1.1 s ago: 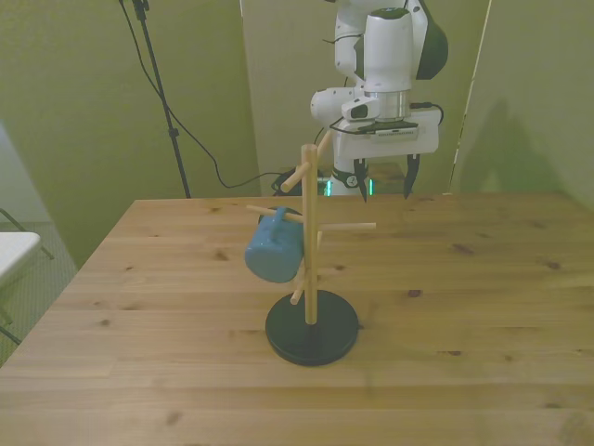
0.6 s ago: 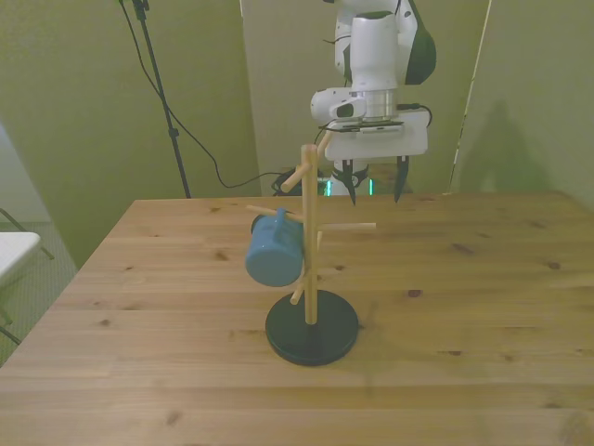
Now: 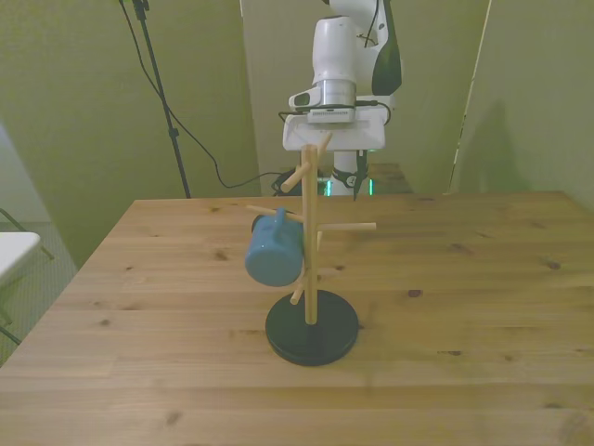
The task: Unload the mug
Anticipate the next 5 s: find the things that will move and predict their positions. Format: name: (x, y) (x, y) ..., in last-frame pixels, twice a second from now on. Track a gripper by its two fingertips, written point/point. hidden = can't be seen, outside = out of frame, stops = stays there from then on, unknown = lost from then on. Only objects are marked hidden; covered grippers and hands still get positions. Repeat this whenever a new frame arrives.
blue mug: (276, 248) (276, 248) (276, 248) (276, 246) (277, 243) (277, 239) (276, 243) (272, 246) (263, 249) (262, 246) (252, 240)
wooden mug tree with dark base: (311, 261) (311, 261) (311, 261) (311, 261) (311, 261) (311, 261) (311, 261) (309, 262) (304, 263) (301, 265) (300, 266)
gripper: (312, 197)/(352, 197) (281, 199)/(322, 199) (253, 201)/(296, 202) (232, 210)/(277, 212) (222, 219)/(268, 223) (228, 232)/(276, 237) (223, 254)/(272, 260) (219, 266)/(261, 272) (232, 269)/(247, 271) (239, 265)/(239, 265) (226, 254)/(226, 254)

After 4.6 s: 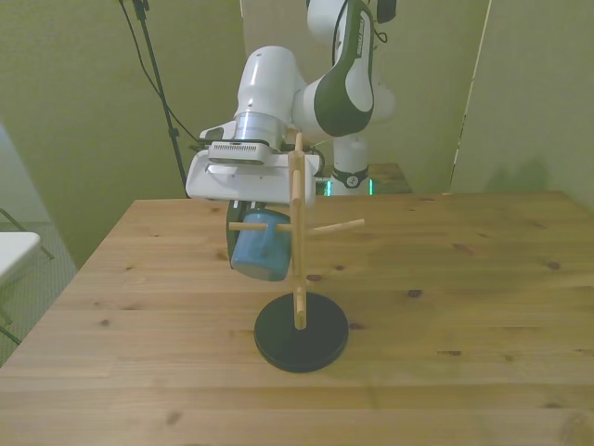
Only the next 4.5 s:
blue mug: (263, 245) (250, 238) (237, 231) (234, 224) (275, 212) (332, 184) (353, 204) (357, 228) (356, 239) (355, 247)
gripper: (239, 263)/(239, 263) (224, 251)/(224, 251) (214, 248)/(214, 248) (206, 247)/(206, 247) (258, 229)/(258, 229) (318, 205)/(318, 205) (338, 220)/(338, 220) (340, 244)/(340, 244) (339, 254)/(339, 254) (338, 258)/(338, 258)

